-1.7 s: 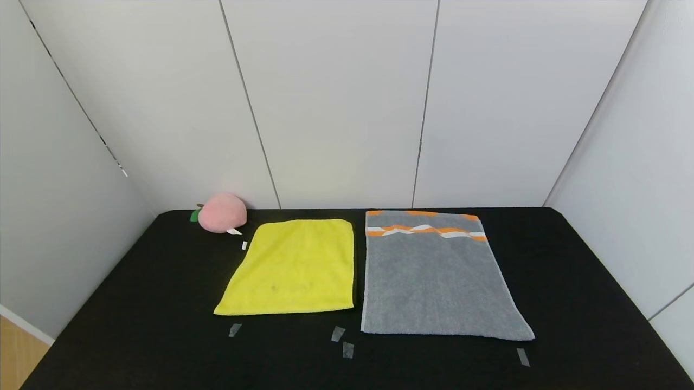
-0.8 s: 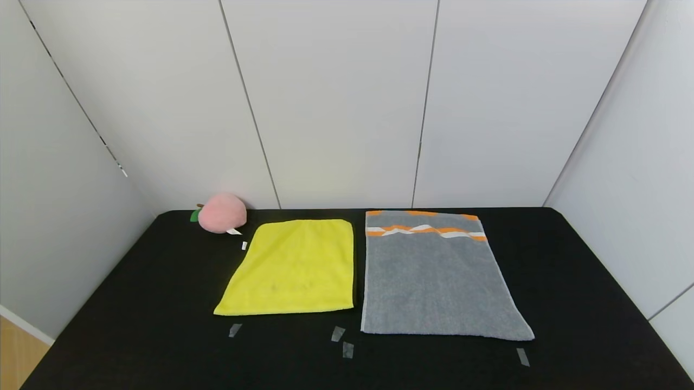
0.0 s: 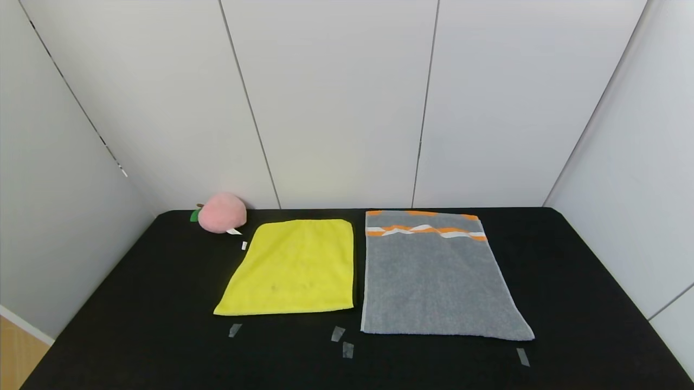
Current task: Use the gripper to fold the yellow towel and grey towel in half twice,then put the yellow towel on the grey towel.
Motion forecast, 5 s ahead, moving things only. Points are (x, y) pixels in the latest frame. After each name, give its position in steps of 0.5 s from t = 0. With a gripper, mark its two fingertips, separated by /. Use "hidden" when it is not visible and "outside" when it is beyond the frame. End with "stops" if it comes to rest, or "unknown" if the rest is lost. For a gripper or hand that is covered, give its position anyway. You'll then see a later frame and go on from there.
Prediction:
robot's left gripper: outside outside outside/(33, 304) (140, 215)/(206, 232) (269, 240)/(324, 257) (328, 280)/(380, 294) (356, 311)/(406, 326) (359, 311)/(406, 324) (357, 313)/(402, 325) (359, 314)/(401, 325) (372, 320)/(386, 323)
robot's right gripper: outside outside outside (651, 250)/outside (590, 263)/(648, 267) (551, 288)/(601, 294) (535, 299)/(583, 306) (525, 301)/(572, 308) (518, 301)/(565, 308) (513, 303)/(559, 310) (513, 304)/(559, 312)

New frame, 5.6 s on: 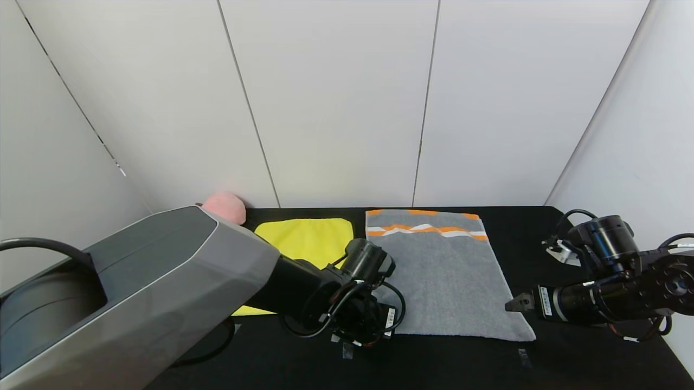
grey towel with orange stripes: (438, 277) (438, 277) (438, 277) (438, 277) (438, 277) (437, 275) (438, 278) (442, 289) (446, 296) (443, 293) (441, 291)
robot's left gripper: (378, 319)/(381, 320) (378, 317)/(381, 318) (379, 316)/(381, 317) (379, 316)/(381, 317) (378, 317)/(380, 318) (373, 314)/(376, 314) (365, 315)/(368, 316) (362, 322)/(365, 323) (356, 335)/(360, 336) (357, 329)/(361, 330) (367, 307)/(370, 308)
robot's right gripper: (510, 309)/(556, 318) (502, 321)/(548, 329) (494, 324)/(538, 332) (509, 329)/(520, 331) (512, 330)/(515, 330) (514, 319)/(518, 320) (521, 319)/(524, 320) (540, 329)/(543, 329) (560, 339)/(563, 340) (556, 338)/(560, 339) (538, 323)/(542, 323)

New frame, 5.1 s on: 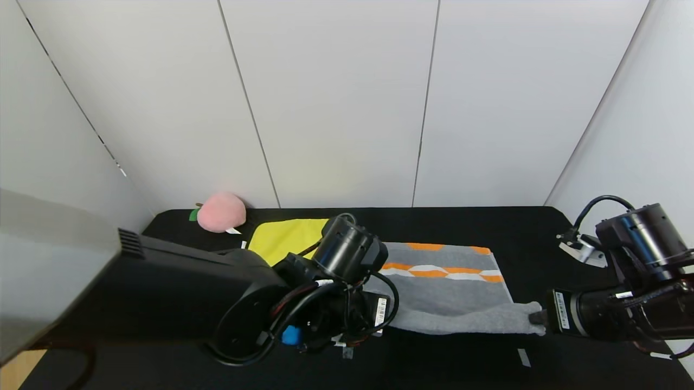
robot's left gripper: (365, 302)/(368, 303) (364, 282)/(367, 282) (368, 264)/(371, 265) (365, 260)/(367, 260) (364, 256)/(368, 257) (353, 250)/(380, 253) (345, 246)/(382, 250) (340, 242)/(382, 246) (334, 245)/(378, 249) stops
robot's right gripper: (532, 318)/(536, 318) (510, 296)/(514, 297) (503, 276)/(506, 277) (496, 265)/(499, 266) (492, 260)/(496, 261) (480, 254)/(506, 260) (478, 250)/(513, 258) (482, 252)/(521, 261) (483, 268)/(523, 278) (479, 281)/(519, 290) (475, 288)/(516, 296)

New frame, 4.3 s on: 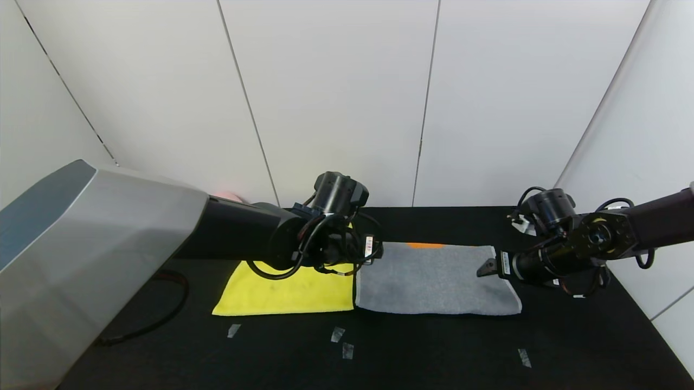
grey towel with orange stripes: (434, 280) (434, 280) (434, 280) (435, 279) (437, 279) (447, 278) (465, 277) (470, 276) (460, 276) (450, 276) (441, 277)
robot's left gripper: (333, 245)/(378, 249) (333, 245)/(378, 248) (333, 244)/(378, 248) (332, 245)/(377, 248) (332, 245)/(377, 248) (332, 246)/(377, 249) (332, 246)/(377, 250) (332, 245)/(376, 249) (329, 242)/(374, 245) (325, 237)/(370, 240) (321, 237)/(367, 239)
robot's right gripper: (481, 276)/(521, 285) (476, 286)/(516, 294) (478, 290)/(512, 297) (493, 294)/(496, 294) (495, 293)/(498, 293) (513, 281)/(516, 281) (535, 276)/(538, 277) (534, 270)/(537, 270) (509, 262)/(512, 262) (477, 262)/(479, 262) (454, 268)/(456, 268)

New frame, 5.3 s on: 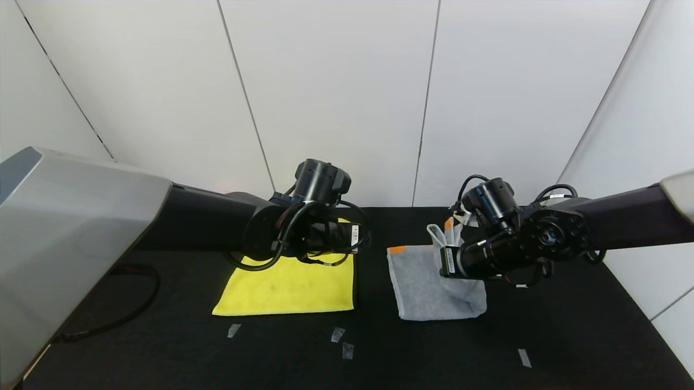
robot's left gripper: (320, 236)/(366, 238) (320, 236)/(365, 237) (319, 236)/(365, 237) (319, 236)/(364, 237) (316, 235)/(362, 236) (294, 230)/(341, 229) (255, 237)/(303, 236) (220, 242)/(268, 238) (219, 242)/(267, 238) (206, 255)/(254, 250) (195, 279)/(241, 272)
robot's right gripper: (444, 274)/(446, 274) (431, 283)/(434, 284) (417, 287)/(438, 287) (404, 289)/(437, 289) (380, 301)/(421, 298) (358, 302)/(402, 296) (339, 292)/(384, 285) (325, 293)/(371, 285) (325, 293)/(371, 286) (321, 297)/(366, 289) (316, 298)/(360, 290)

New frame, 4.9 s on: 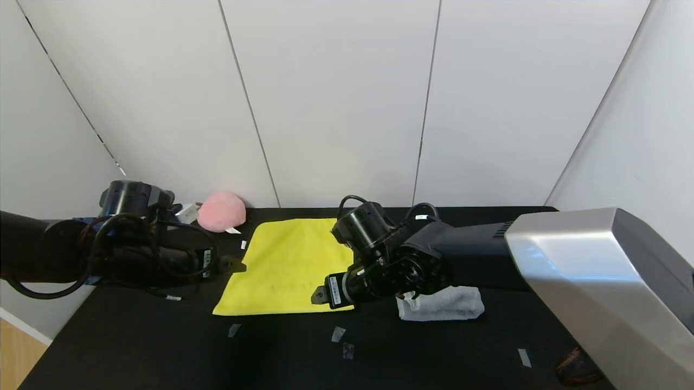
robot's left gripper: (196, 277)/(242, 270) (193, 290)/(237, 283) (204, 298)/(246, 291) (213, 297)/(254, 292) (216, 301)/(256, 296) (224, 301)/(248, 298) (235, 297)/(238, 297) (235, 293)/(238, 292) stops
robot's right gripper: (317, 299)/(361, 290) (317, 296)/(360, 288) (319, 294)/(361, 287) (317, 294)/(359, 286) (317, 295)/(359, 288) (317, 296)/(359, 289) (317, 298)/(359, 290) (318, 302)/(359, 294) (320, 304)/(361, 296) (322, 309)/(358, 301) (339, 308)/(342, 308)

